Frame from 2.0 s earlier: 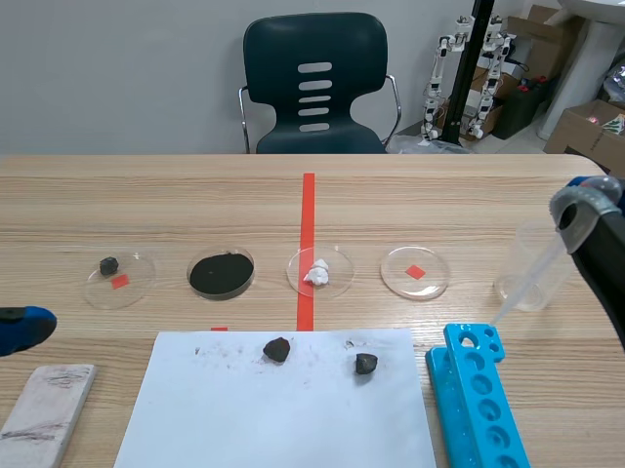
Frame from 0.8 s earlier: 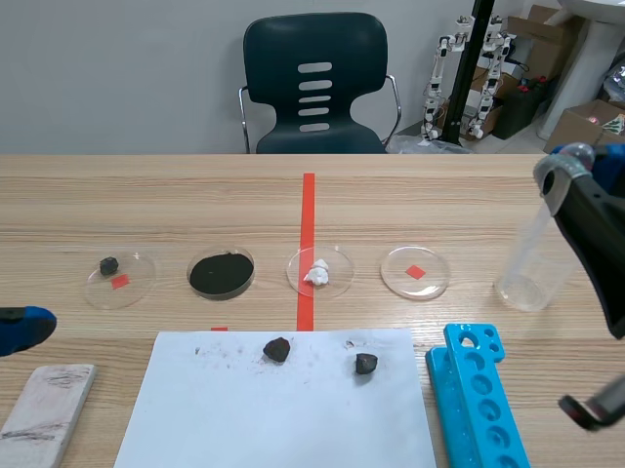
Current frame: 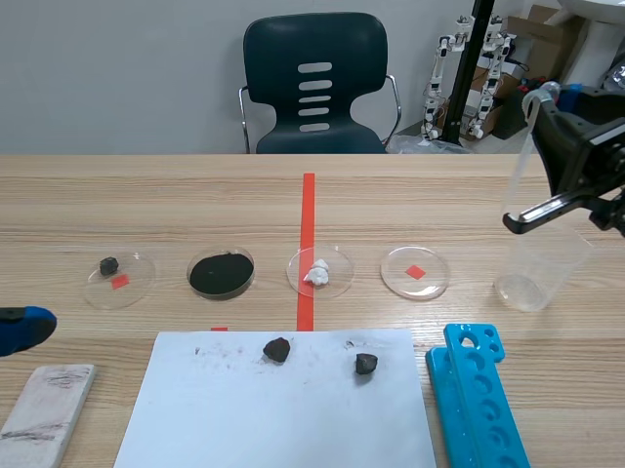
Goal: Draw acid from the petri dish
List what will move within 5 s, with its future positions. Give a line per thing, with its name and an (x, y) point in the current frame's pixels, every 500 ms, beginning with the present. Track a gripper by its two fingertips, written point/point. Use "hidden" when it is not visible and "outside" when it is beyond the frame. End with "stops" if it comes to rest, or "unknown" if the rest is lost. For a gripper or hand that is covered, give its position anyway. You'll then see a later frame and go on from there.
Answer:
clear plastic dropper: (527, 147) (461, 168) (412, 216) (424, 225) (438, 235) stops
robot's right gripper: (536, 106)/(539, 105) (462, 139)/(464, 138) (411, 185)/(413, 184) (430, 187)/(432, 186) (440, 206)/(442, 205) (442, 209)/(444, 208) (442, 209)/(444, 208) (442, 209)/(444, 208) (442, 209)/(444, 208) (441, 209)/(445, 207) (438, 210)/(449, 205)

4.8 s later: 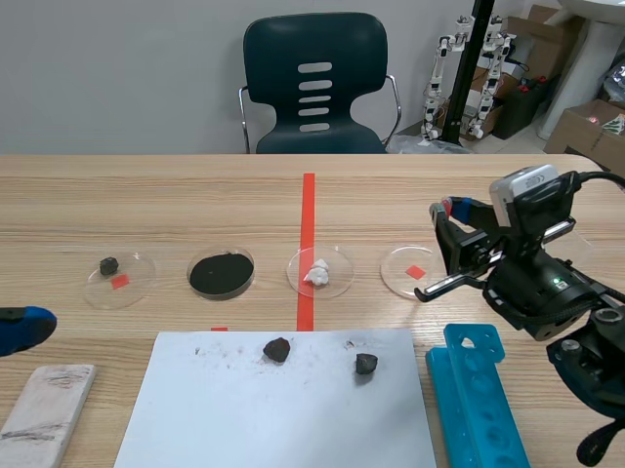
clear plastic dropper: (440, 237) (440, 237) (441, 237) (441, 237) (442, 234) (442, 203) (442, 166) (450, 173) (461, 213) stops
robot's right gripper: (438, 210)/(449, 205) (439, 210)/(449, 206) (440, 209)/(448, 206) (440, 209)/(447, 206) (441, 204)/(448, 201) (461, 194)/(469, 191) (459, 118)/(468, 114) (457, 105)/(469, 99) (467, 155)/(480, 149) stops

